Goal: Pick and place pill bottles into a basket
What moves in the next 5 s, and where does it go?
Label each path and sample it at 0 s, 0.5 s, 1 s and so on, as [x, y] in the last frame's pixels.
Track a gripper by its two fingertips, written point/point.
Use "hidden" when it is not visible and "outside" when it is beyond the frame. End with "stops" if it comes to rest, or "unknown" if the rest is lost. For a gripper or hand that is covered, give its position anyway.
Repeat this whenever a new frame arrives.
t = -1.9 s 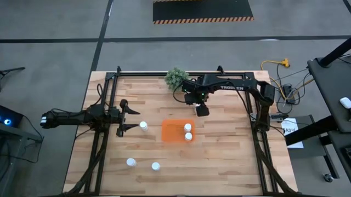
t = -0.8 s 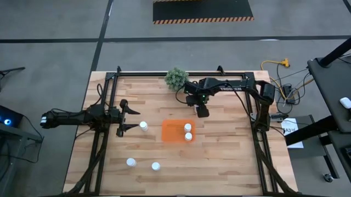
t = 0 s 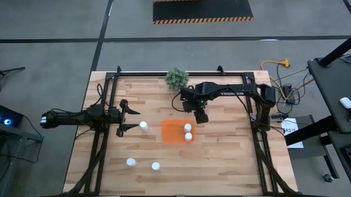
robot's right gripper: [196, 114]/[195, 109] [189, 118]/[187, 113] [185, 124]/[183, 119] [182, 125]/[180, 120] [180, 125]/[178, 120] [180, 127]/[178, 122] [180, 129]/[178, 124] [181, 130]/[179, 124] [182, 129]/[179, 123] [179, 128]/[176, 121] [177, 132]/[174, 124]

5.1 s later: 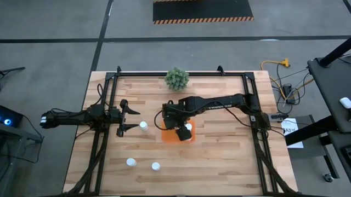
robot's right gripper: [176, 132]/[173, 124] [167, 137]/[165, 129] [172, 129]/[171, 120] [189, 122]/[189, 113] [204, 120]/[204, 111] [217, 119]/[216, 109] [223, 119]/[222, 109] [221, 118]/[221, 109] [218, 121]/[219, 112] stops

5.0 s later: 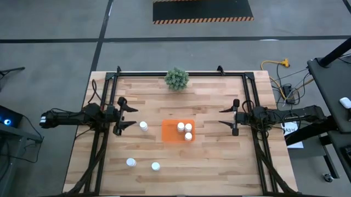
robot's left gripper: [138, 111]/[137, 122] [135, 113]/[130, 123] [136, 136]/[127, 145] [143, 145]/[138, 156] [134, 149]/[136, 160] [130, 154]/[136, 162] [126, 159]/[135, 164] stops

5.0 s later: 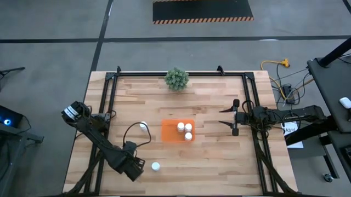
robot's left gripper: [126, 160]/[135, 164] [129, 161]/[135, 164] [132, 162]/[137, 165] [143, 149]/[147, 152] [153, 133]/[157, 138] [174, 129]/[176, 134] [178, 127]/[179, 132] [180, 127]/[182, 132] [179, 129]/[181, 134] [180, 132]/[182, 136] [180, 131]/[182, 138]

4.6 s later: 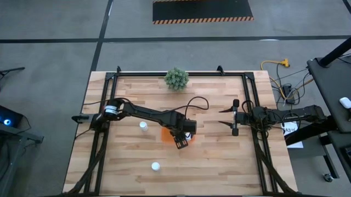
robot's left gripper: [180, 132]/[181, 137] [180, 131]/[183, 138] [181, 130]/[183, 138] [180, 141]/[180, 150] [173, 160]/[170, 169] [168, 162]/[166, 172] [165, 166]/[163, 175] [162, 164]/[160, 173] [159, 161]/[157, 171] [159, 163]/[158, 169] [160, 159]/[159, 165]

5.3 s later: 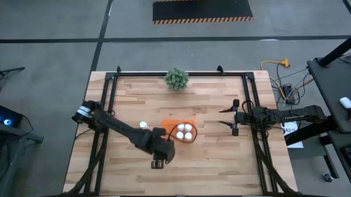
robot's left gripper: [166, 149]/[165, 155] [171, 138]/[170, 143] [173, 127]/[173, 133] [173, 131]/[173, 136] [173, 132]/[174, 137] [175, 131]/[175, 139] [170, 128]/[171, 136] [157, 123]/[161, 131] [147, 121]/[151, 128] [142, 118]/[148, 123] [142, 120]/[147, 125]

